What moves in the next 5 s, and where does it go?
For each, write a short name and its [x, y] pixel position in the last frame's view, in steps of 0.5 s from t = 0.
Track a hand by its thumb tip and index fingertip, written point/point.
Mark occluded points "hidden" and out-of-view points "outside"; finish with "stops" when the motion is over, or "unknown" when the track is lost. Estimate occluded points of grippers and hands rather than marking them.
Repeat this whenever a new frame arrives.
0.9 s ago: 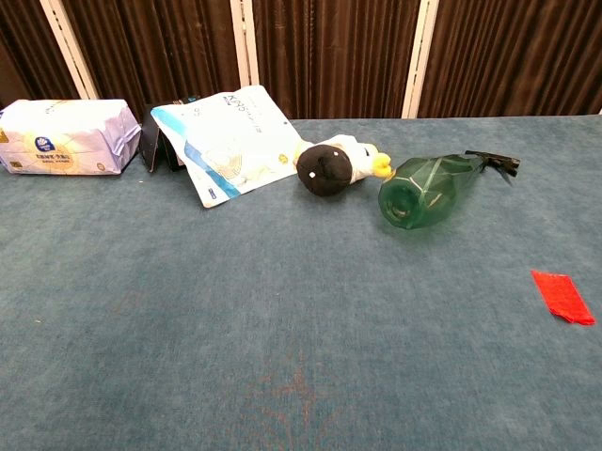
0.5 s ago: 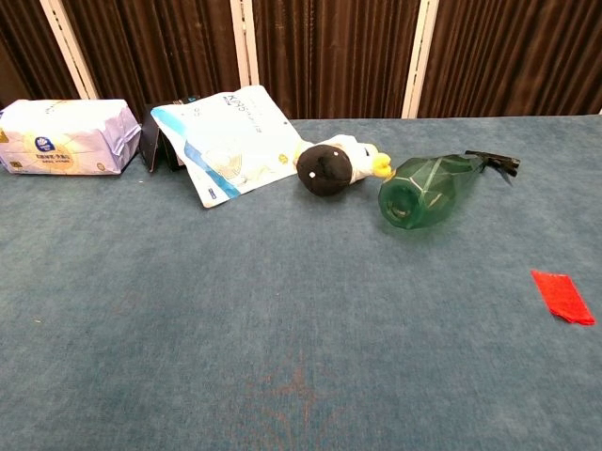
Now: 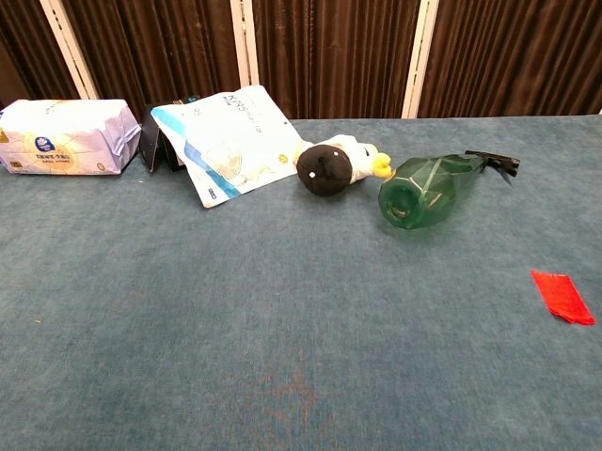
red tape strip: [563, 297] [563, 297] [563, 297] [563, 297] [563, 297] [563, 297] [563, 297] [563, 297] [562, 296] [563, 290] [568, 268]
right robot hand: outside outside [576, 324]/[597, 311] [566, 323]/[586, 309] [561, 322]/[580, 307] [558, 320]/[575, 308] [554, 318]/[569, 313] [553, 313]/[570, 316] [556, 306]/[577, 316] [561, 288]/[583, 303] [572, 246]/[595, 262]

